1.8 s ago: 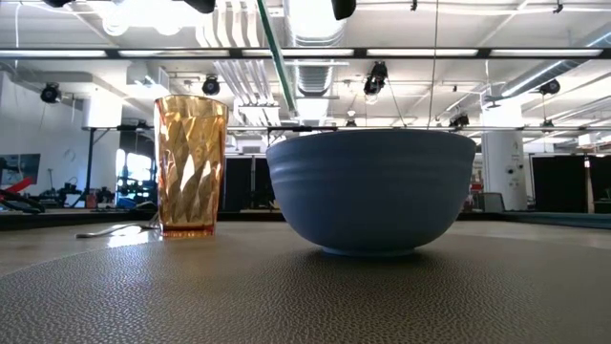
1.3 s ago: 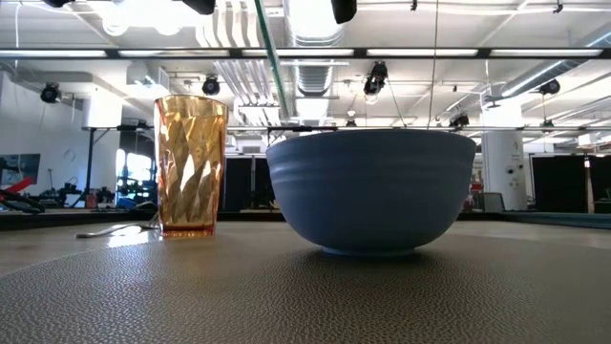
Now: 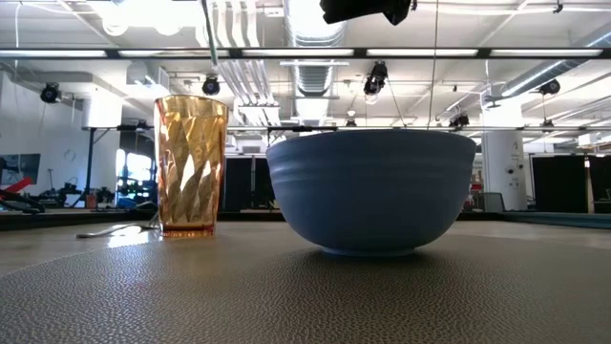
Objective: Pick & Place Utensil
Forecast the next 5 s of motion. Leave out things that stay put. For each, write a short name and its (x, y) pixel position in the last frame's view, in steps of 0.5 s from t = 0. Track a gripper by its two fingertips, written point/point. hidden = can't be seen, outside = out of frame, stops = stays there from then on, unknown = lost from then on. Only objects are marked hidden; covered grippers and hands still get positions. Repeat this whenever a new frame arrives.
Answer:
green straw: (203, 2) (194, 34) (188, 68) (190, 103) (188, 125) (186, 130) (186, 130) (188, 130) (189, 126) (189, 115) (193, 116)
robot's left gripper: outside outside (202, 10)/(202, 10) (201, 47)/(201, 47) (200, 58)/(200, 58) (198, 66)/(198, 66) (198, 66)/(198, 66) (197, 70)/(199, 64) (198, 57)/(201, 46) (190, 30)/(192, 21) (187, 29)/(190, 21)

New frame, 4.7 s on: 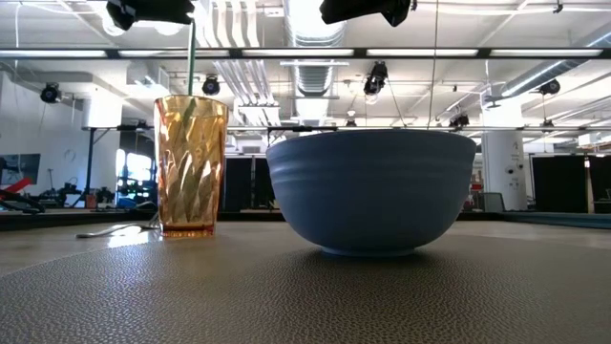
green straw: (189, 111) (200, 126) (212, 133) (215, 131) (215, 131) (215, 131) (215, 131) (219, 129) (230, 124) stops
amber plastic cup: (190, 165) (190, 165) (190, 165) (190, 165) (190, 165) (190, 165) (190, 165) (194, 165) (204, 163) stops
robot's left gripper: (187, 19)/(191, 10) (188, 43)/(190, 32) (178, 46)/(179, 37) (148, 50)/(154, 44) (125, 85)/(134, 82) (103, 120)/(112, 118) (110, 128)/(125, 126) (128, 157)/(145, 153) (128, 187)/(146, 184) (125, 197)/(143, 195) (128, 215)/(146, 215)
robot's right gripper: (323, 15)/(325, 20) (323, 15)/(325, 20) (323, 15)/(325, 20) (323, 15)/(325, 20) (330, 23)/(331, 28) (338, 34)/(340, 38) (338, 32)/(339, 37) (343, 38)/(344, 42) (351, 51)/(352, 54) (351, 51)/(352, 55) (355, 62)/(356, 65)

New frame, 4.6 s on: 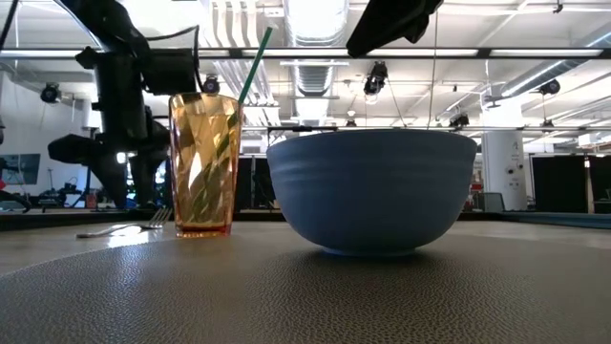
metal fork: (127, 226) (127, 226) (123, 226) (118, 224) (135, 207) (167, 152) (194, 94) (223, 40) hidden hidden hidden
robot's left gripper: (125, 199)/(143, 197) (126, 218)/(144, 218) (126, 223)/(135, 223) (131, 221)/(133, 222) (147, 198)/(148, 198) (172, 145)/(173, 145) (195, 84)/(195, 84) (230, 27)/(230, 26) outside outside outside
robot's right gripper: (351, 52)/(352, 55) (355, 62)/(356, 65) (355, 62)/(356, 65) (355, 62)/(356, 65) (356, 56)/(357, 59) (352, 31)/(354, 36) (367, 6)/(367, 12) (396, 3)/(394, 9) outside outside outside

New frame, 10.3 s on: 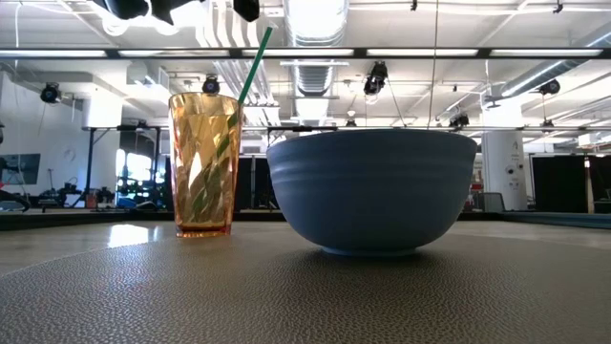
metal fork: hidden hidden (368, 4) (376, 21) (397, 35) (418, 56) (409, 85) (399, 114) (379, 132) (383, 154) (385, 162)
robot's left gripper: outside outside (236, 2)/outside (227, 26)/(223, 12) (225, 34)/(221, 19) stops
robot's right gripper: outside outside outside outside outside (418, 34)/(418, 34) (437, 9)/(437, 9) (407, 78)/(407, 78) (373, 98)/(373, 98) (386, 129)/(386, 129) (394, 142)/(394, 142)

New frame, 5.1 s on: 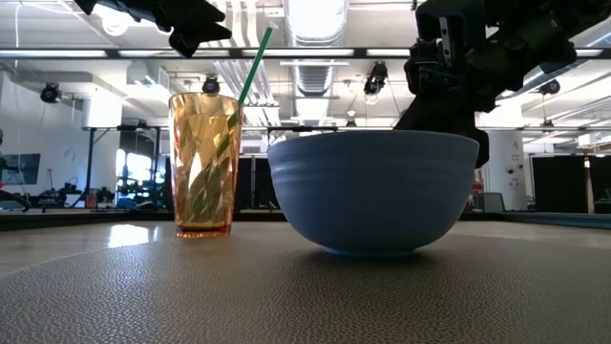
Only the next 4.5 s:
robot's left gripper: (224, 34)/(219, 19) (224, 34)/(219, 19) (224, 34)/(219, 19) (225, 32)/(220, 18) (225, 31)/(220, 17) (223, 44)/(221, 32) (209, 63)/(211, 53) (205, 77)/(206, 67) (202, 87)/(203, 77) (201, 85)/(202, 76)
robot's right gripper: (394, 142)/(394, 142) (395, 143)/(398, 151) (405, 133)/(411, 150) (415, 110)/(419, 126) (413, 91)/(416, 105) outside/(373, 11) (360, 35)/(369, 46) (348, 79)/(362, 89) (346, 107)/(361, 114) (332, 130)/(349, 137)

